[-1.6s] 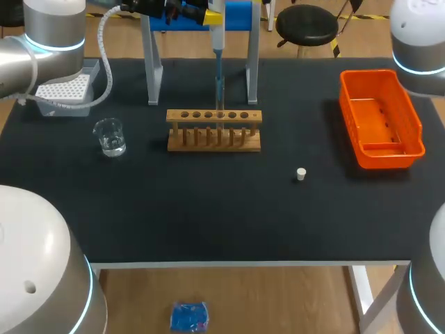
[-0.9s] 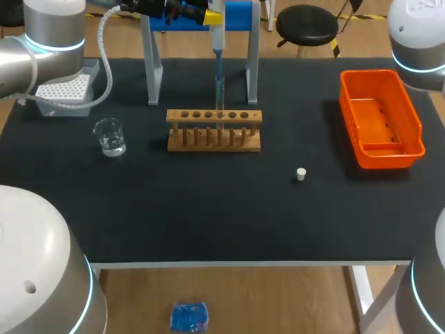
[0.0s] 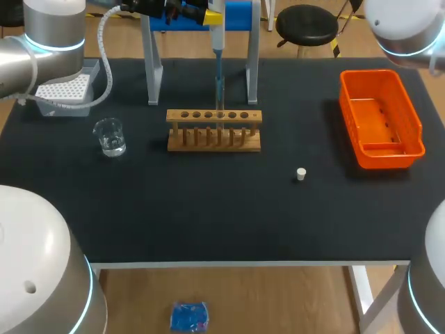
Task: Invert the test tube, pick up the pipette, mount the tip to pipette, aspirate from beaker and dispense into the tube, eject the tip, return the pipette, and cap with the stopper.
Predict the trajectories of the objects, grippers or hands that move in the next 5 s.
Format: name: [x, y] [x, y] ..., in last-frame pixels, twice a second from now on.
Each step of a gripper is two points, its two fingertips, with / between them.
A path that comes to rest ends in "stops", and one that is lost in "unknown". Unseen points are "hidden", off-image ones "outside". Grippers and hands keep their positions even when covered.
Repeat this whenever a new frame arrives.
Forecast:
robot's right gripper: outside outside outside outside outside outside outside outside outside [252, 22]/[263, 1] [270, 82]/[277, 58]

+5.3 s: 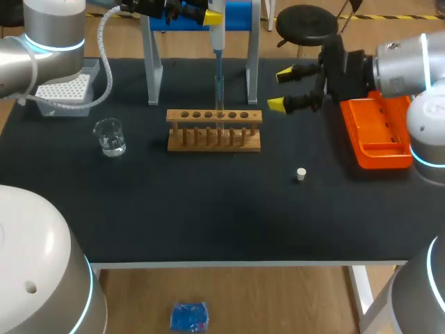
white and blue pipette: [218, 31] [218, 31] [218, 31] [218, 30] [219, 26] [218, 21] [217, 15] [218, 11] [213, 10] [202, 10] [191, 21]
robot's left gripper: [224, 10]/[223, 17] [224, 10]/[223, 17] [224, 10]/[223, 17] [224, 10]/[223, 17] [226, 5]/[225, 12] outside/[223, 6] outside outside outside outside outside/[198, 4]
robot's right gripper: [267, 103]/[274, 79] [253, 111]/[262, 87] [244, 107]/[255, 84] stops

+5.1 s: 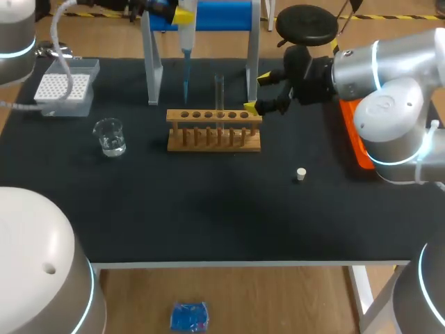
white and blue pipette: [187, 31] [194, 65] [202, 89] [213, 95] [220, 98] stops
robot's left gripper: [196, 8]/[195, 15] [197, 48]/[196, 56] [209, 70]/[211, 78] [220, 75]/[223, 84] [226, 79]/[228, 87] stops
robot's right gripper: [244, 107]/[255, 84] [244, 107]/[255, 84] [244, 107]/[255, 84] [244, 107]/[255, 84] [244, 107]/[255, 84] [244, 107]/[255, 84] [257, 116]/[266, 93] [289, 127]/[288, 100] [289, 141]/[284, 110] [265, 132]/[260, 101] [234, 121]/[228, 91]

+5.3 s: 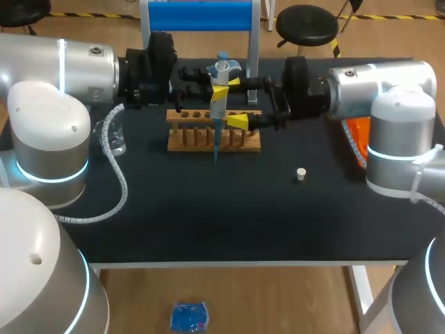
white and blue pipette: [220, 99] [220, 99] [220, 99] [220, 99] [220, 99] [221, 99] [221, 99] [251, 94] [302, 82] [367, 77] [406, 72]
robot's left gripper: [225, 79]/[228, 88] [225, 79]/[228, 88] [225, 79]/[228, 88] [225, 79]/[228, 88] [225, 80]/[228, 88] [226, 80]/[229, 88] [224, 76]/[229, 91] [222, 69]/[232, 99] stops
robot's right gripper: [225, 119]/[220, 91] [215, 117]/[211, 89] [209, 115]/[206, 87] [206, 109]/[205, 91] [208, 103]/[207, 96] [208, 103]/[208, 96] [209, 104]/[208, 96] [232, 98]/[231, 90] [289, 86]/[288, 79] [356, 76]/[356, 69] [401, 72]/[400, 65]

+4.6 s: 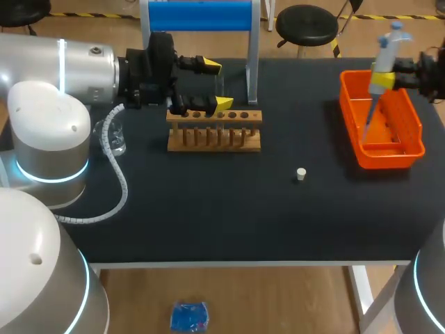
white and blue pipette: [380, 76] [413, 71] [411, 73] stops
robot's left gripper: [221, 69]/[232, 99] [221, 69]/[232, 99] [221, 69]/[232, 99] [221, 69]/[232, 99] [221, 69]/[232, 99] [221, 69]/[232, 99] [221, 69]/[232, 99] [221, 69]/[232, 99] [221, 65]/[232, 94] [257, 38]/[273, 67] [304, 15]/[318, 42]
robot's right gripper: [368, 76]/[367, 69] [403, 71]/[402, 64] [401, 73]/[400, 66] [397, 74]/[395, 67] [397, 74]/[395, 67] [396, 74]/[394, 67] [401, 74]/[398, 67] stops

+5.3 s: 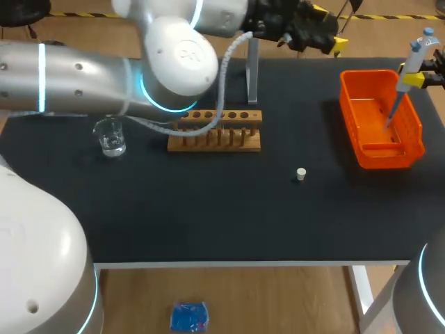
robot's left gripper: [329, 16]/[346, 41] [344, 19]/[362, 44] [350, 21]/[368, 47] [376, 25]/[387, 39] [400, 31]/[400, 31] [407, 33]/[407, 33] [410, 32]/[410, 32] [417, 32]/[417, 33] stops

